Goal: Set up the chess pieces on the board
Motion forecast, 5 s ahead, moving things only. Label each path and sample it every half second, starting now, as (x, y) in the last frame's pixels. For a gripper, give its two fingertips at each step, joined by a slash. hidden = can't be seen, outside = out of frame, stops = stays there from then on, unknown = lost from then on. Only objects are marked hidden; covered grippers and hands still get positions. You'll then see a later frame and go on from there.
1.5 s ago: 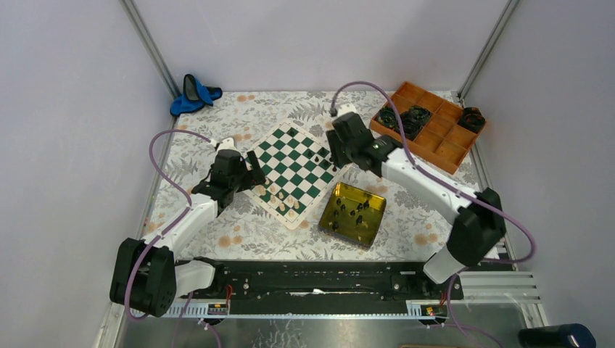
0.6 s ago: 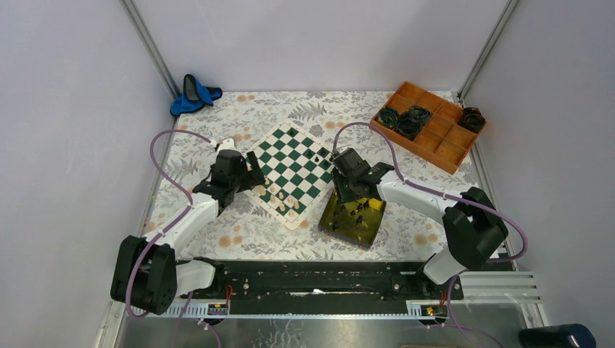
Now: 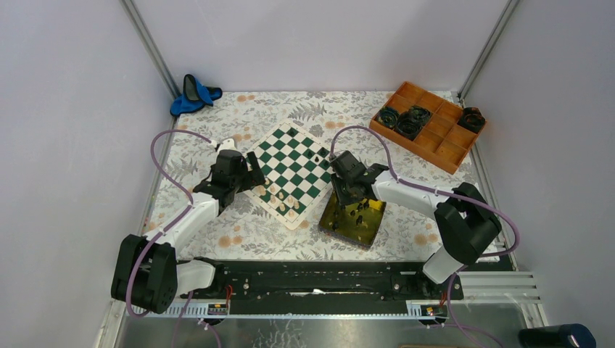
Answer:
right gripper: (342, 207)/(339, 199) (343, 207)/(340, 201) (343, 207)/(340, 203) (344, 208)/(341, 205) (334, 183)/(330, 180) (312, 162)/(308, 159) (297, 152)/(293, 150) (301, 153)/(297, 152) (304, 150)/(299, 149) stops

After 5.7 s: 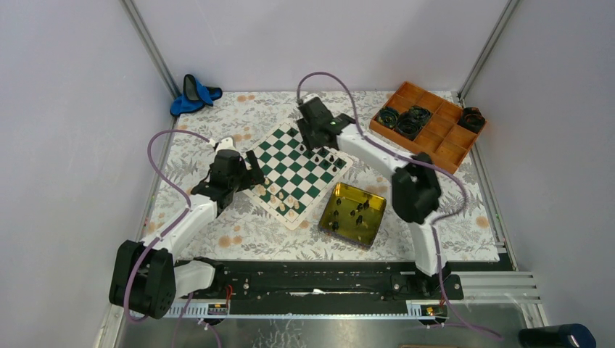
left gripper: (264, 181)/(252, 152) (291, 177)/(286, 147) (329, 208)/(346, 184) (338, 212)/(356, 193) (334, 218)/(355, 199) (331, 223)/(354, 206) (331, 223)/(354, 207) (332, 224)/(354, 208) (332, 221)/(355, 206) (341, 217)/(358, 206) (344, 215)/(354, 210)
right gripper: (312, 149)/(303, 142) (348, 170)/(342, 140) (371, 164)/(371, 134) (386, 136)/(391, 108) (384, 125)/(386, 99) (383, 115)/(382, 91) (378, 104)/(373, 81) (373, 94)/(365, 71) (371, 117)/(366, 97) (376, 126)/(373, 106) (379, 128)/(376, 108)

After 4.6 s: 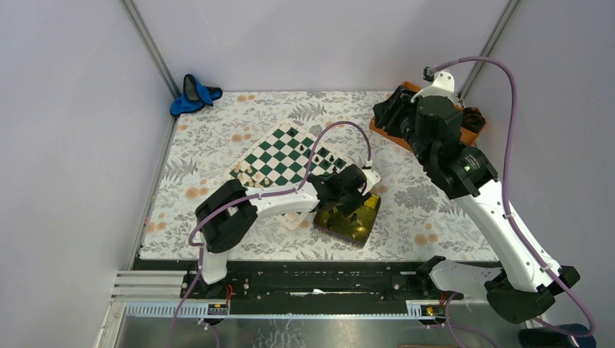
left gripper: (344, 216)/(358, 206) (344, 215)/(353, 211) (344, 214)/(351, 211) (345, 213)/(350, 211) (344, 212)/(349, 209) (338, 198)/(343, 195) (315, 167)/(320, 166) (294, 146)/(299, 145) (289, 143)/(294, 142) (286, 138)/(290, 137) (288, 138)/(293, 137)

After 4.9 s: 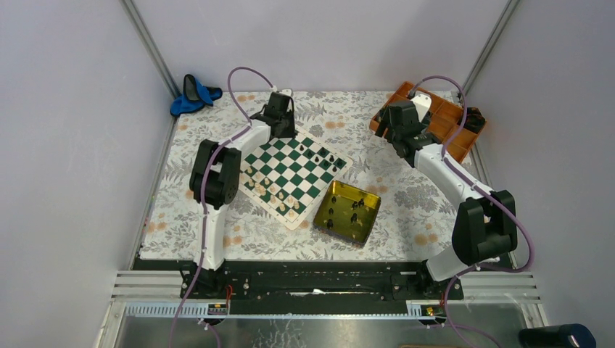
left gripper: (288, 137)/(293, 137) (288, 139)/(293, 138) (289, 142)/(294, 140) (290, 143)/(294, 141) (290, 145)/(296, 142) (286, 146)/(295, 143) (281, 145)/(287, 136) (304, 150)/(291, 119) (320, 154)/(299, 126) (330, 181)/(330, 160) (334, 198)/(346, 189)
right gripper: (377, 136)/(380, 116) (377, 136)/(380, 116) (376, 137)/(379, 117) (376, 137)/(379, 117) (376, 137)/(379, 117) (375, 137)/(379, 117) (379, 138)/(382, 118) (390, 138)/(389, 118) (397, 140)/(395, 118) (397, 148)/(394, 127) (399, 157)/(396, 139)

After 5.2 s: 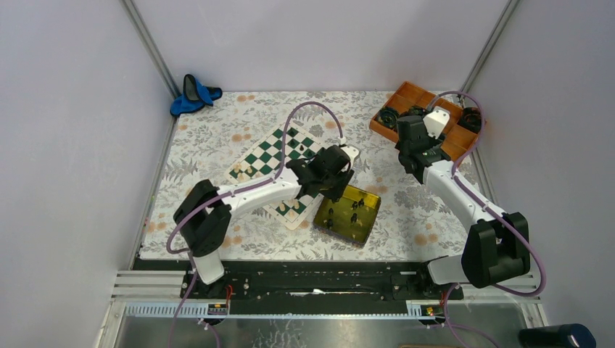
left gripper: (332, 201)/(344, 193) (332, 201)/(342, 198) (331, 201)/(340, 202) (329, 200)/(337, 201) (328, 199)/(334, 201) (329, 198)/(334, 200) (323, 192)/(328, 194) (303, 176)/(307, 177) (287, 164)/(292, 164) (278, 158)/(283, 158) (280, 154)/(284, 154)
right gripper: (401, 161)/(397, 143) (401, 161)/(397, 143) (401, 161)/(397, 143) (401, 161)/(397, 144) (401, 162)/(396, 145) (401, 163)/(396, 146) (393, 167)/(388, 151) (364, 174)/(358, 159) (347, 185)/(341, 174) (346, 196)/(340, 189) (358, 203)/(352, 197)

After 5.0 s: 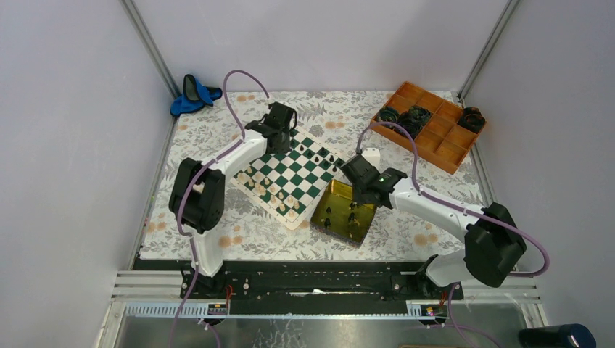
yellow square tin: (344, 212) (344, 212) (344, 212) (347, 212) (351, 210) (355, 208) stops
left gripper: (280, 154)/(284, 154) (282, 149)/(286, 149) (278, 146)/(283, 146) (279, 140)/(283, 140) (281, 139)/(286, 138) (283, 137)/(287, 137) (282, 138)/(288, 137) (281, 137)/(289, 135) (281, 131)/(293, 128) (309, 152)/(322, 147) (343, 193)/(362, 167)
right gripper: (358, 204)/(353, 197) (365, 210)/(358, 203) (367, 211)/(360, 205) (372, 205)/(366, 200) (376, 201)/(370, 197) (380, 198)/(374, 195) (381, 196)/(375, 193) (381, 196)/(374, 192) (380, 191)/(371, 187) (382, 182)/(372, 175) (398, 182)/(387, 166)

